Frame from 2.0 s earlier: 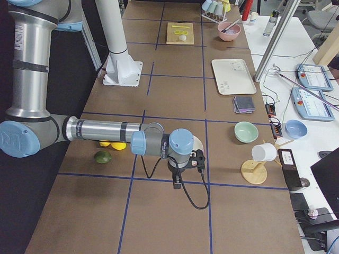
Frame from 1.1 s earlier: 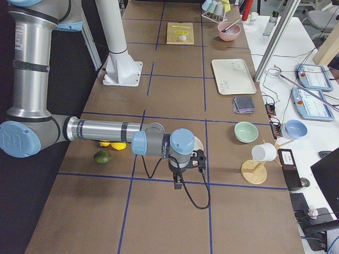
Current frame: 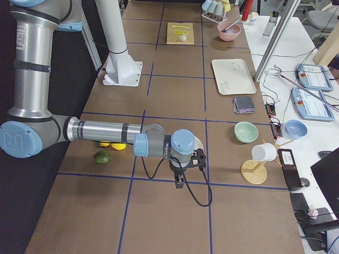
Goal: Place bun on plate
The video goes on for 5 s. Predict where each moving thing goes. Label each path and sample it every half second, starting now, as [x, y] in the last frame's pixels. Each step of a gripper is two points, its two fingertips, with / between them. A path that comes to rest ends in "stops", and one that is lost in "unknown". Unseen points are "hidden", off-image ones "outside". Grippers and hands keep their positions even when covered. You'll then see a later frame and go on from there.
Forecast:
round cream plate: [186, 149] [186, 149] [186, 149] [186, 149] [186, 149] [187, 142] [190, 130] [193, 117] [192, 90] [189, 74] [185, 75]
robot's right gripper: [175, 165]/[178, 184] [176, 166]/[178, 184] [184, 165]/[184, 183] [188, 156]/[186, 172] [186, 155]/[184, 170] [186, 158]/[185, 171] [188, 158]/[187, 160] [194, 130]/[194, 131] [195, 92]/[195, 93] [187, 82]/[187, 82] [184, 83]/[184, 84]

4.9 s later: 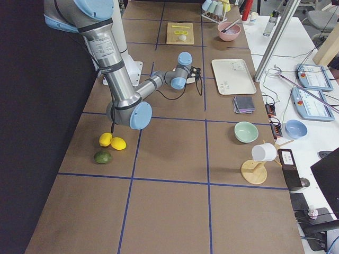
robot's left gripper: outside outside outside [190, 4]/[186, 7] [189, 22]/[184, 26] [186, 30]/[181, 34] [185, 33]/[180, 37] [184, 34]/[180, 37] [184, 34]/[180, 38] [183, 35]/[181, 37] [184, 37]/[183, 38]
robot's right gripper: [184, 83]/[184, 83] [184, 81]/[184, 84] [197, 75]/[193, 87] [207, 93]/[203, 107] [206, 100]/[202, 114] stops

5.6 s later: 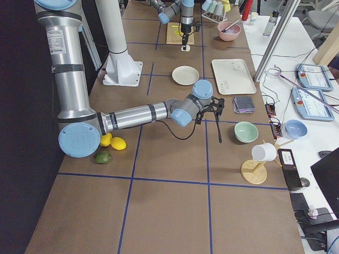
small white bun: [185, 48] [185, 57] [184, 67] [184, 74] stops
robot's left gripper: [185, 47]/[184, 48] [183, 66]/[183, 67] [183, 72]/[183, 73] [183, 73]/[183, 74] [185, 68]/[184, 74] [190, 49]/[189, 56] [198, 21]/[195, 27] outside/[197, 4] outside outside outside
robot's right gripper: [203, 106]/[200, 121] [202, 112]/[199, 127] [202, 112]/[199, 128] [202, 112]/[199, 127] [203, 112]/[200, 127] [205, 115]/[202, 131] [205, 133]/[206, 150] [196, 159]/[200, 179] [188, 167]/[191, 187] stops

